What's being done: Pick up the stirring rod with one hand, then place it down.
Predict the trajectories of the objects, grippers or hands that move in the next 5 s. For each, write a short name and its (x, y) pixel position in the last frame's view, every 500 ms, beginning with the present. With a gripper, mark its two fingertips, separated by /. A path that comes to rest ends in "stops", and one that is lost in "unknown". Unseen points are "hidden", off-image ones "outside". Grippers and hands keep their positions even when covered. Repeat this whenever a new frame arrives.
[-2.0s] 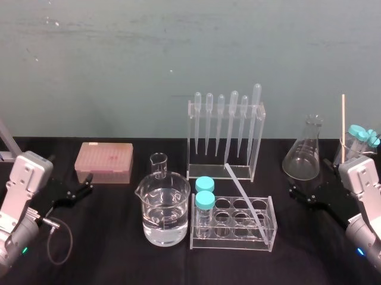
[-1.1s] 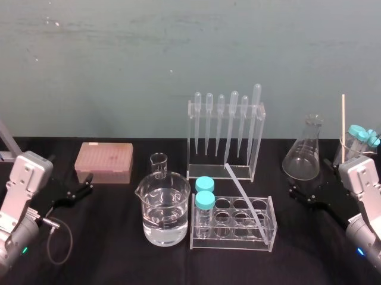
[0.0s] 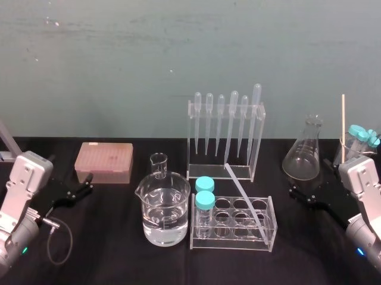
translucent white stirring rod: (247, 204) (247, 204) (247, 204) (247, 204) (247, 204) (247, 204) (247, 204) (247, 204) (247, 204) (248, 201) (251, 197)
robot's right gripper: (289, 178)/(322, 161) (289, 178)/(322, 161) (290, 173)/(323, 156) (263, 160)/(297, 130) (233, 178)/(262, 144) (224, 185)/(246, 159) (221, 191)/(241, 169) (221, 191)/(242, 168) (224, 187)/(238, 171) (230, 182)/(235, 177) (233, 181)/(234, 179)

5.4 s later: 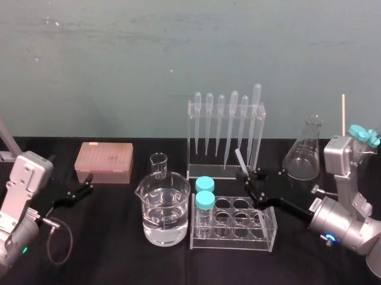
translucent white stirring rod: (252, 194) (261, 150) (278, 132) (278, 138) stops
robot's right gripper: (237, 172)/(239, 170) (250, 125)/(253, 123) (271, 109)/(274, 107) (272, 116)/(275, 114) stops

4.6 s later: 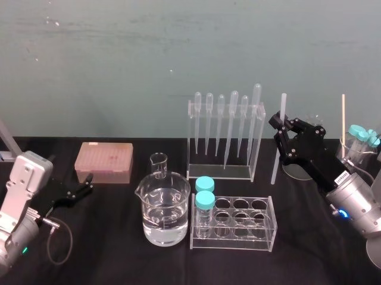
translucent white stirring rod: (279, 140) (277, 140) (273, 149) (266, 164) (260, 177) (254, 189) (253, 194) (253, 195) (252, 199) stops
robot's right gripper: (273, 115)/(275, 114) (273, 115)/(275, 114) (264, 124)/(267, 122) (257, 140)/(259, 138) (249, 153)/(251, 151) (239, 166)/(241, 164) (238, 169)/(240, 167) (238, 169)/(240, 168) (233, 171)/(241, 164) (227, 176)/(245, 160) (261, 122)/(291, 106)

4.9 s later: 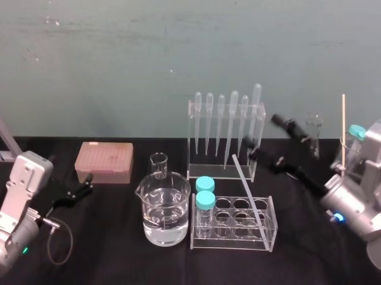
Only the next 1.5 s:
robot's right gripper: (243, 137)/(270, 117) (292, 154)/(323, 146) (285, 174)/(314, 167) (285, 173)/(315, 166)

